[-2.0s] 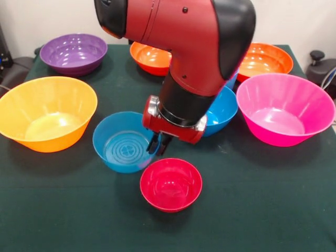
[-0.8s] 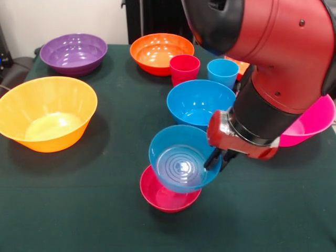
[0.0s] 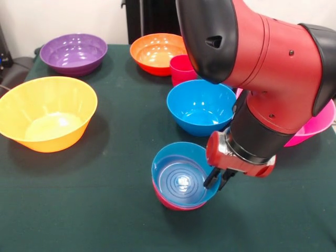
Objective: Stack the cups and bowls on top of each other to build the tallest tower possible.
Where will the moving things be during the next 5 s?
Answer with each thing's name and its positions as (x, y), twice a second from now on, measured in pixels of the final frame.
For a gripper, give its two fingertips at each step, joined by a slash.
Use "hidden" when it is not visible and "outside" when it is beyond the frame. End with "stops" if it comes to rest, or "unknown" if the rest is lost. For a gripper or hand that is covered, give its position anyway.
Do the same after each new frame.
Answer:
translucent blue bowl: (186, 175) (182, 179) (183, 182) (182, 185) (179, 188) (176, 190) (172, 192) (169, 193) (161, 193) (155, 193) (155, 193)
small crimson bowl: (182, 183) (178, 186) (179, 189) (178, 192) (175, 195) (172, 197) (168, 200) (165, 201) (158, 201) (153, 202) (152, 202)
gripper: (214, 189)/(214, 189) (211, 194)/(211, 194) (211, 195)/(211, 195) (211, 199)/(211, 199) (209, 200)/(209, 200) (206, 203)/(206, 203) (203, 204)/(203, 204) (202, 206)/(202, 206) (192, 206)/(192, 206) (186, 205)/(186, 205) (186, 205)/(186, 205)

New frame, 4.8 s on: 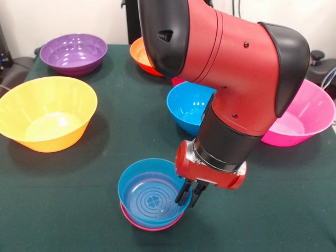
translucent blue bowl: (155, 193) (155, 193) (155, 193) (155, 193) (150, 194) (146, 194) stops
gripper: (186, 205)/(186, 205) (186, 206)/(186, 206) (186, 206)/(186, 206) (186, 205)/(186, 205) (186, 205)/(186, 205) (196, 208)/(174, 203) (196, 208)/(174, 202) (196, 207)/(173, 201) (196, 191)/(172, 184) (202, 174)/(177, 166) (213, 176)/(188, 169)

